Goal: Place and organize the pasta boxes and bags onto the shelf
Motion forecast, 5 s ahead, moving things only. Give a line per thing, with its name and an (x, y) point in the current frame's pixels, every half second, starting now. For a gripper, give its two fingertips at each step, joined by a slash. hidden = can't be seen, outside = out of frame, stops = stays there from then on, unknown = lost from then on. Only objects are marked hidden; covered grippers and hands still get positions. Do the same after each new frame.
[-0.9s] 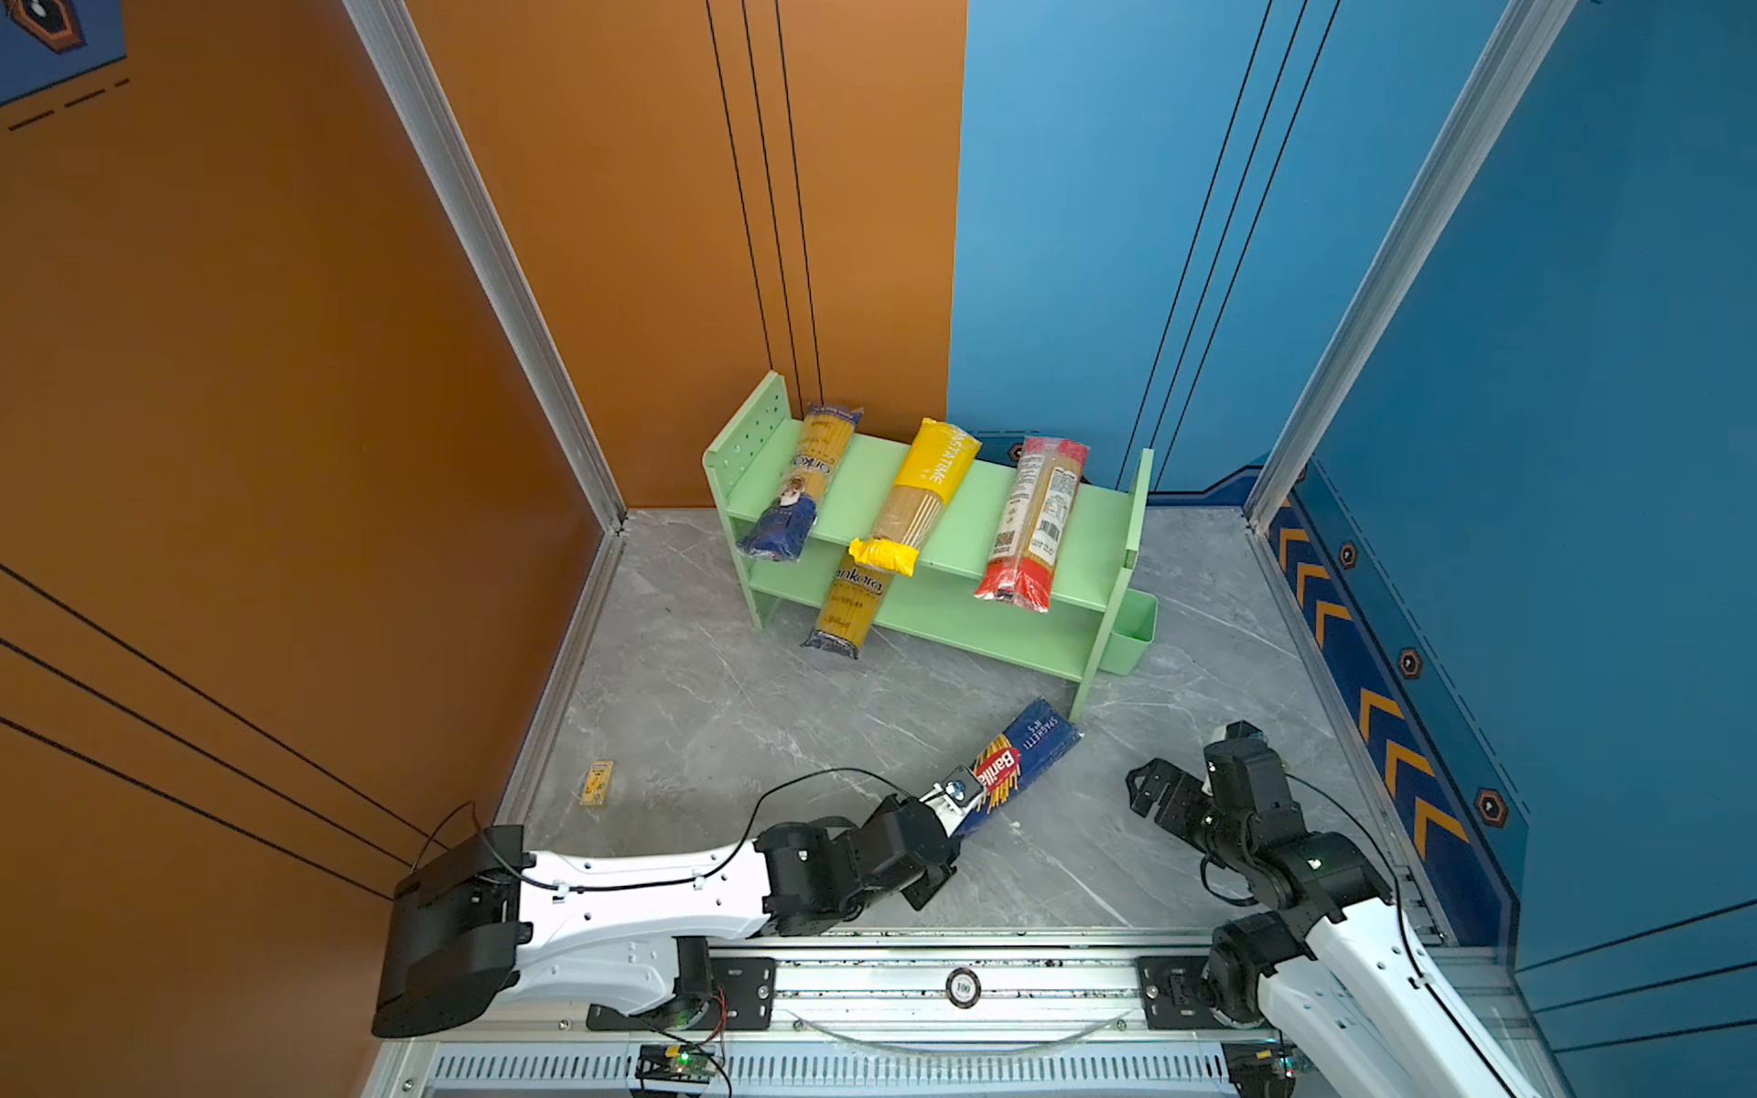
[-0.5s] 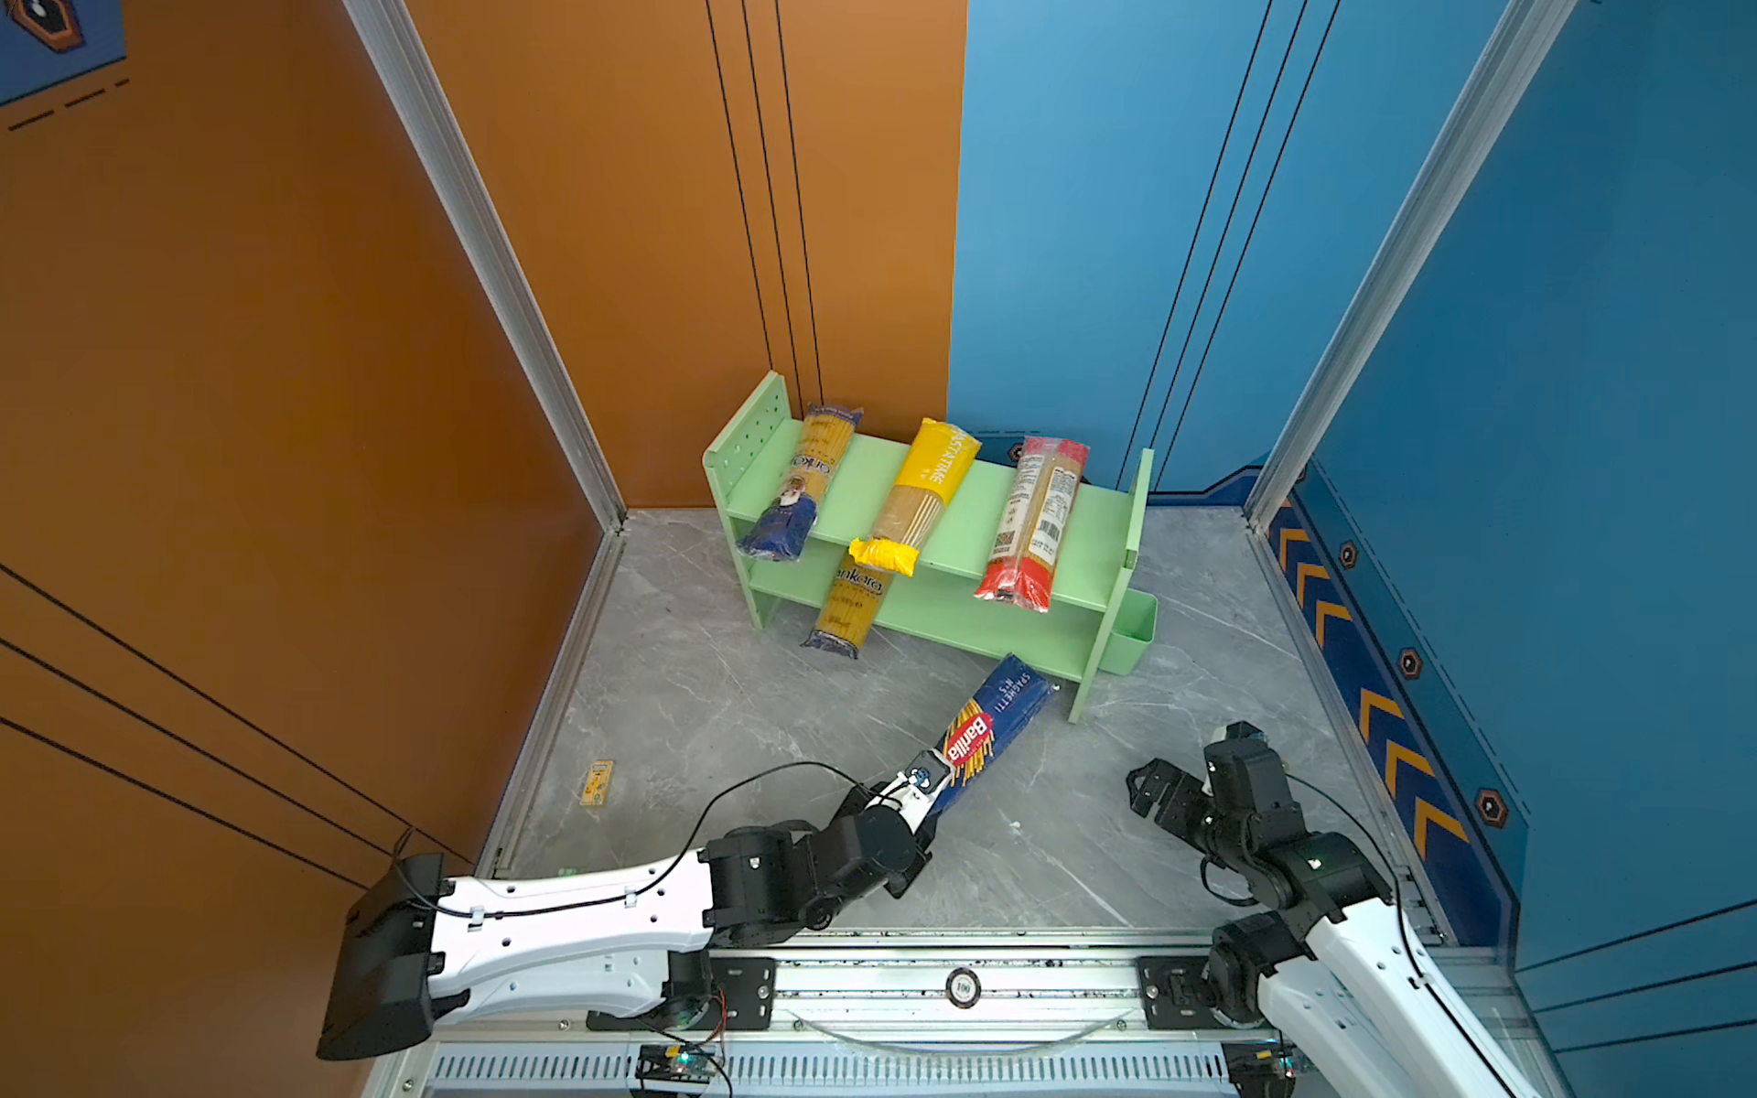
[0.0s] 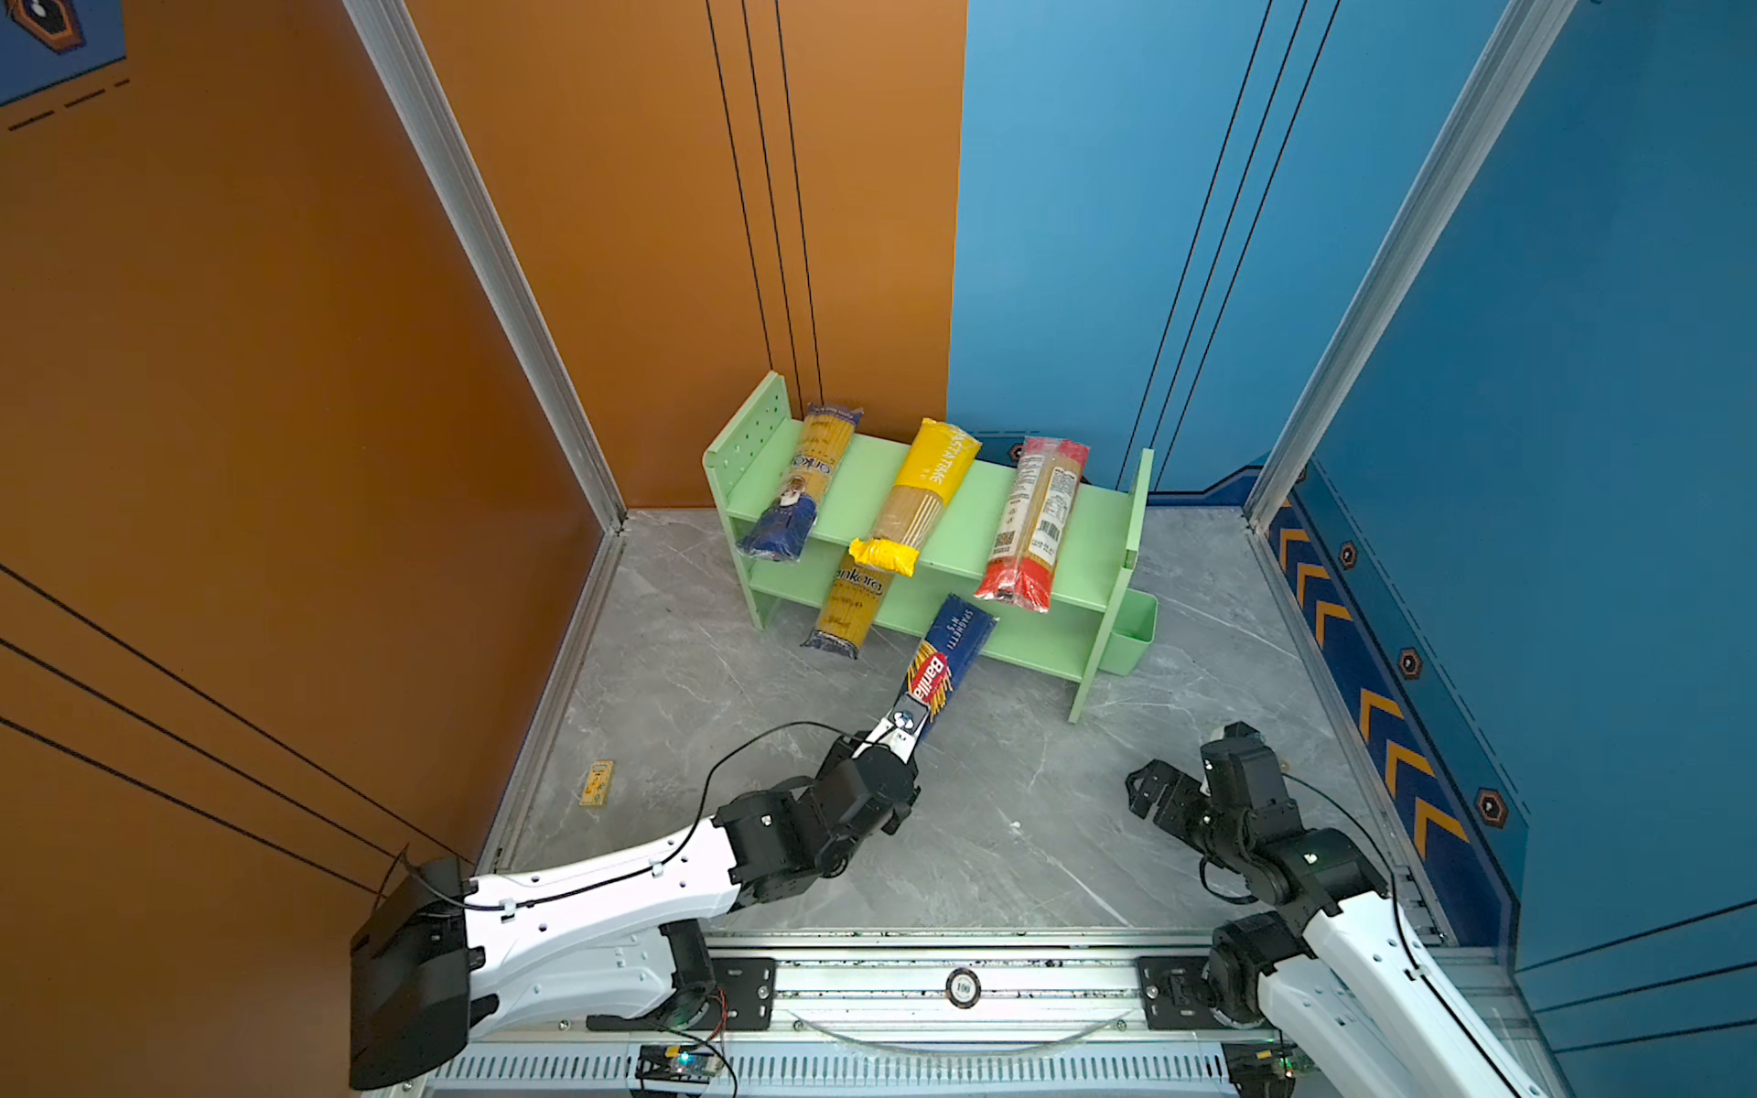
blue Barilla spaghetti pack: (936, 670) (950, 612) (957, 605) (964, 598) (969, 593) (969, 595) (966, 603) stops
robot's left gripper: (889, 734)/(911, 748) (910, 670)/(932, 683) (927, 651)/(948, 661) (943, 636)/(964, 646) (942, 637)/(963, 647) (939, 621)/(975, 635) (934, 630)/(982, 649) (896, 650)/(964, 682) (782, 647)/(856, 670) (691, 661)/(763, 669) (693, 668)/(761, 673)
robot's right gripper: (1132, 783)/(1196, 819) (1132, 784)/(1197, 820) (1132, 784)/(1197, 820) (1133, 783)/(1197, 820) (1133, 783)/(1197, 820) (1133, 783)/(1197, 820) (1135, 777)/(1200, 814) (1136, 758)/(1203, 790) (1131, 722)/(1202, 748) (1138, 673)/(1211, 690) (1158, 665)/(1229, 677)

